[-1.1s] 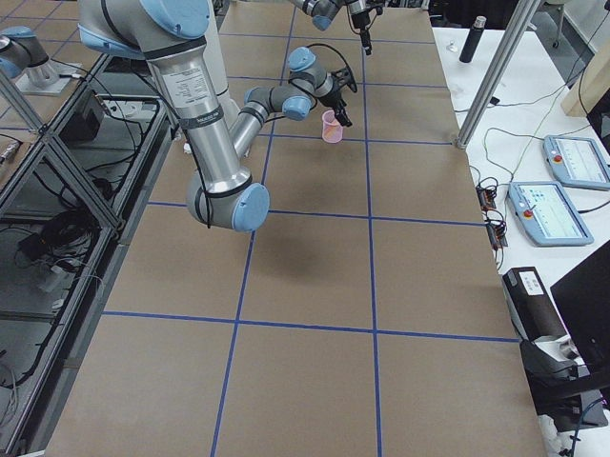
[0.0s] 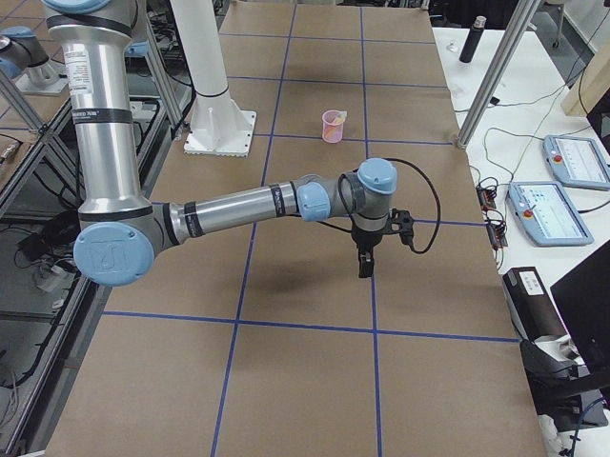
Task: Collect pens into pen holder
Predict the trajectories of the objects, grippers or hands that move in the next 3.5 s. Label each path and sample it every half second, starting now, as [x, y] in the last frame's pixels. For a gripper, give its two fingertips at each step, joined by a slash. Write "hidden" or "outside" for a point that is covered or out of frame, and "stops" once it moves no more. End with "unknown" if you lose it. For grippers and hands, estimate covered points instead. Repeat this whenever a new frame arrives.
robot's left gripper: outside outside/[367, 0] outside/[348, 3] outside/[343, 5] outside/[343, 2] stops
robot's right gripper: [360, 249]/[363, 276] [344, 274]/[345, 303] [316, 295]/[316, 328] [306, 299]/[304, 333] [305, 288]/[301, 321] [306, 285]/[302, 319] [311, 279]/[308, 313] [311, 279]/[309, 313]

